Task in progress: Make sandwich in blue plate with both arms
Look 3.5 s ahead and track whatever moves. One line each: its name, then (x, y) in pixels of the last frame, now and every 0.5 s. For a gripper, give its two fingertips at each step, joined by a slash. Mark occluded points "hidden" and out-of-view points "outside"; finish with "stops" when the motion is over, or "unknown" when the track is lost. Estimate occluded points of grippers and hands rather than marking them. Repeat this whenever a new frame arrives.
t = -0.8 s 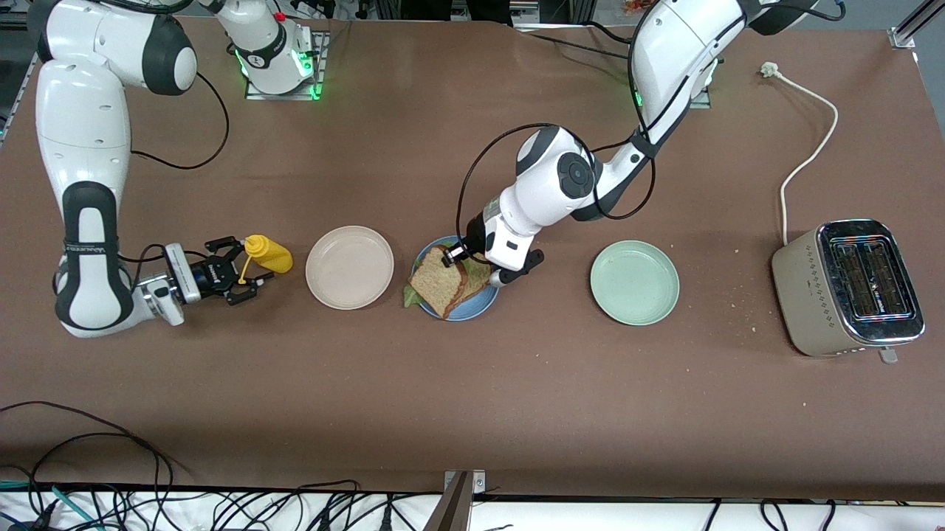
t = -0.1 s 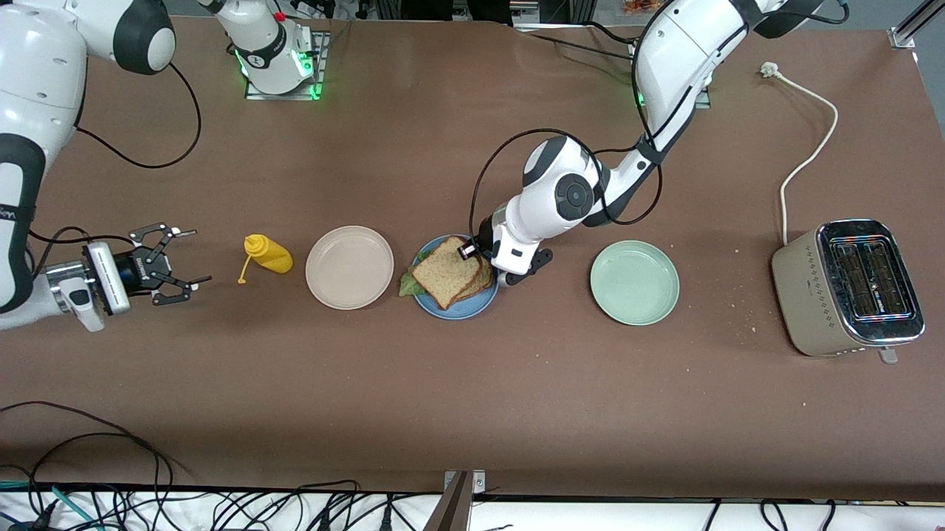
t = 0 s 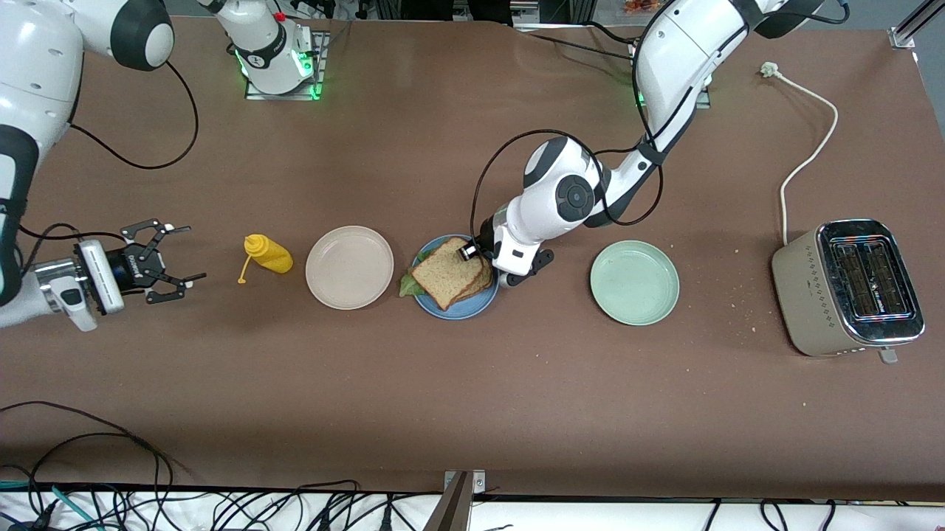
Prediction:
robot's left gripper: (458, 253)/(471, 246) (461, 267)/(491, 248) (504, 271)/(540, 251) (660, 261)/(708, 243) (734, 266)/(789, 256) (796, 249)/(859, 251) (813, 236)/(874, 239) (807, 219)/(864, 219)
robot's right gripper: (205, 272)/(191, 229) (180, 267)/(170, 222) (138, 252)/(153, 214) (112, 222)/(159, 203) (100, 188)/(156, 185) (71, 173)/(130, 171) (70, 167)/(130, 166) (65, 166)/(125, 165)

